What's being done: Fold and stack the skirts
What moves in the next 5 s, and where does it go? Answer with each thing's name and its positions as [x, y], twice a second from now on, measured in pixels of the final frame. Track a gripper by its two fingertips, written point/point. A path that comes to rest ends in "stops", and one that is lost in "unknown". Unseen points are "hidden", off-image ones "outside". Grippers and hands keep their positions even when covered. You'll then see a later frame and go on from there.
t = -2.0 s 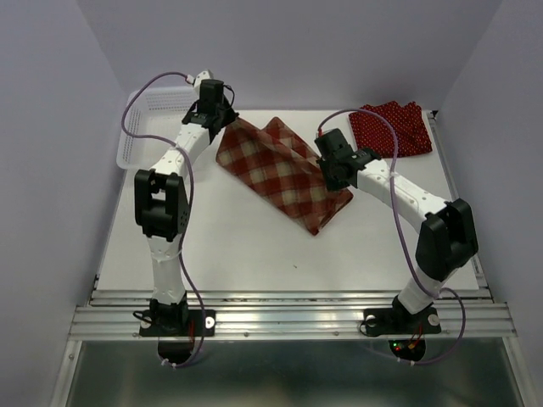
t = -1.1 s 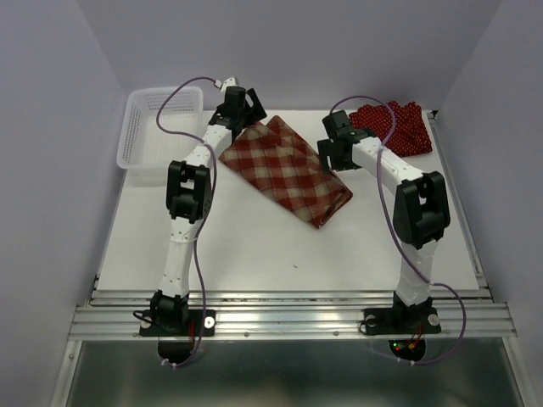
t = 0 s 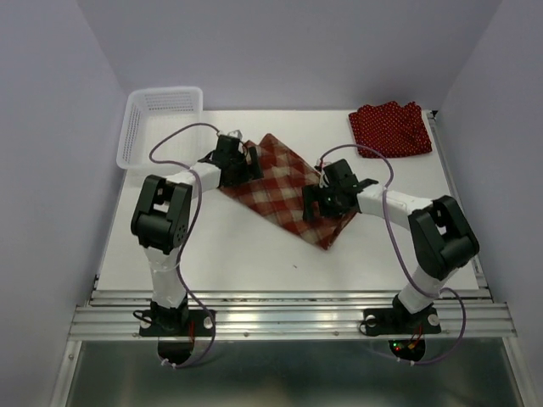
red plaid skirt: [288, 192] [285, 209] [281, 220] [281, 220] [280, 219] [281, 216] [285, 212] [288, 213] [288, 213] [289, 213] [298, 210]
robot's left gripper: [240, 182]/[262, 176] [227, 201]/[252, 193] [220, 176]/[244, 168] [230, 174]/[237, 171] [233, 177]/[233, 177] [229, 153]/[229, 153] [251, 146]/[251, 146] [239, 150]/[261, 142] [229, 163]/[252, 155] [232, 192]/[249, 187] [241, 196]/[244, 195]
robot's right gripper: [303, 218]/[327, 214] [319, 229]/[345, 228] [331, 219]/[359, 222] [330, 222]/[356, 226] [342, 222]/[343, 223] [353, 216]/[353, 216] [361, 220]/[361, 220] [348, 213]/[376, 221] [343, 231]/[368, 240] [342, 238]/[358, 246] [353, 231]/[356, 233]

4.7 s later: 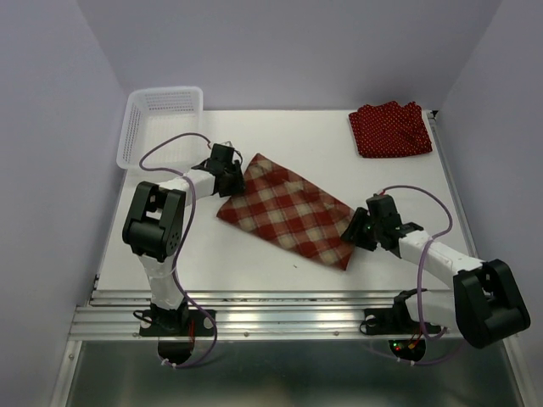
red plaid skirt: [289, 213] [303, 208] [312, 204] [304, 203] [297, 202] [294, 202] [293, 202] [290, 201] [288, 202] stops
robot's left gripper: [236, 193]/[245, 190] [246, 198]/[249, 197] [259, 203]/[261, 203] [265, 202]/[267, 201] [265, 204]/[267, 203] [265, 204]/[267, 203] [263, 204]/[265, 203] [256, 197]/[261, 196] [235, 191]/[250, 184] [220, 188]/[243, 178] [221, 191]/[244, 181]
robot's right gripper: [342, 236]/[354, 241] [357, 220]/[360, 221] [363, 195]/[367, 196] [327, 184]/[331, 184] [298, 182]/[301, 182] [281, 185]/[283, 186] [258, 188]/[278, 192] [264, 173]/[290, 174] [284, 203]/[307, 194] [261, 231]/[276, 219] [260, 226]/[278, 215]

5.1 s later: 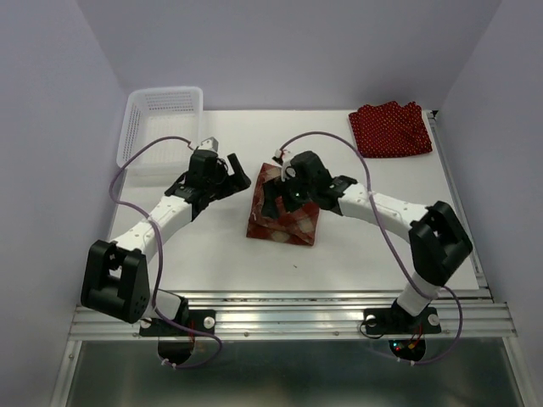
red plaid skirt: [286, 205] [286, 205] [286, 205] [286, 205] [286, 204] [287, 200] [294, 190] [318, 158] [353, 121] [363, 109] [375, 105]
robot's left gripper: [226, 190]/[249, 182] [248, 204]/[273, 200] [236, 215]/[262, 210] [234, 219]/[259, 213] [232, 220]/[257, 214] [232, 220]/[257, 214] [228, 215]/[254, 208] [223, 211]/[249, 205] [221, 208]/[247, 200] [222, 203]/[248, 195] [226, 200]/[251, 193]
robot's right gripper: [261, 213]/[281, 202] [295, 176]/[313, 165] [290, 177]/[298, 156] [287, 187]/[292, 167] [282, 189]/[291, 170] [283, 185]/[285, 180] [304, 173]/[307, 171] [336, 134]/[340, 133] [367, 102]/[371, 100] [375, 87]/[379, 85] [390, 86]/[395, 85]

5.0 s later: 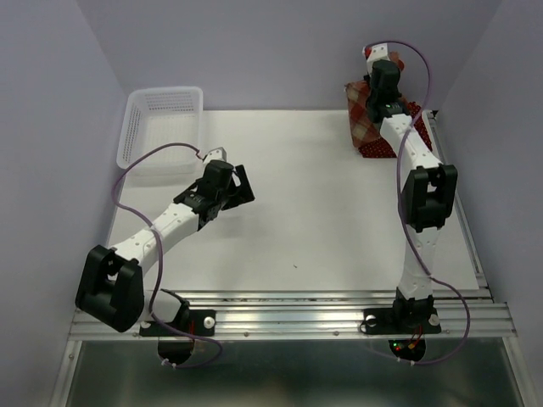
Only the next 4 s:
red plaid skirt: [375, 105] [383, 123] [389, 123] [389, 123] [390, 123] [391, 124] stops
robot's left gripper: [226, 200]/[251, 193] [230, 196]/[256, 188] [232, 197]/[258, 190] [234, 194]/[260, 188] [235, 195]/[261, 189] [237, 200]/[262, 194] [236, 203]/[261, 197] [231, 196]/[257, 191] [193, 184]/[219, 172]
robot's right gripper: [390, 86]/[395, 85] [403, 108]/[407, 107] [399, 113]/[425, 111] [413, 75]/[444, 77] [375, 108]/[397, 110] [384, 104]/[408, 106] [400, 116]/[421, 124] [401, 95]/[426, 102] [416, 119]/[443, 134]

